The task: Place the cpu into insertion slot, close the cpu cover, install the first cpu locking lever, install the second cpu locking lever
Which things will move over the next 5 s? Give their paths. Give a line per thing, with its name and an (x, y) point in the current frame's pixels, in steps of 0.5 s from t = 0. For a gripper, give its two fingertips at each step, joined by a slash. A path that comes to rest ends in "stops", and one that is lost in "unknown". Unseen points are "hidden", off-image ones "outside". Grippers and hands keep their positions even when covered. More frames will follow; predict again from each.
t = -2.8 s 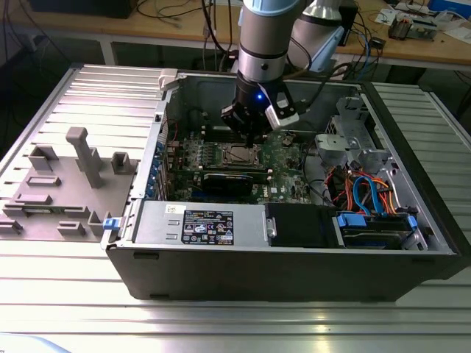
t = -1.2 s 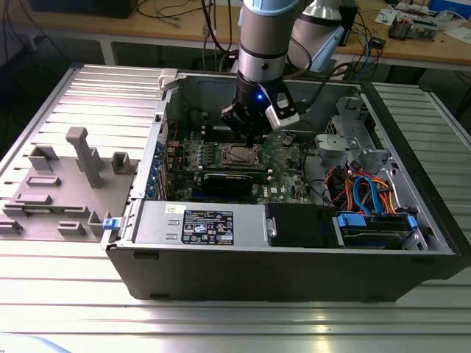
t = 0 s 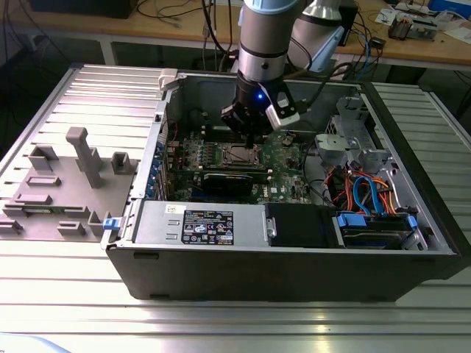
gripper: (249, 147)/(249, 147) (249, 150)/(249, 150) (248, 151)/(248, 151) (248, 155)/(247, 155) (248, 156)/(248, 156) (248, 156)/(248, 156) (248, 157)/(247, 157) (245, 158)/(245, 158) (236, 159)/(236, 159) stops

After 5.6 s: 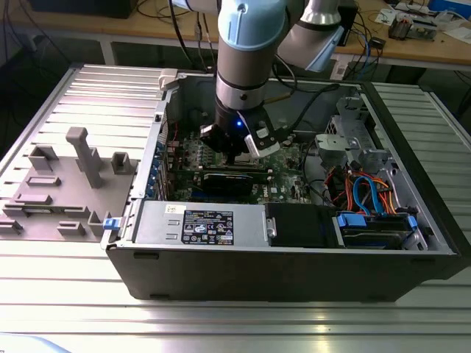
gripper: (231, 161)/(231, 161) (231, 162)/(231, 162) (229, 163)/(229, 163) (228, 160)/(228, 160) (228, 162)/(228, 162) (227, 163)/(227, 163) (225, 164)/(225, 164) (224, 166)/(223, 166) stops

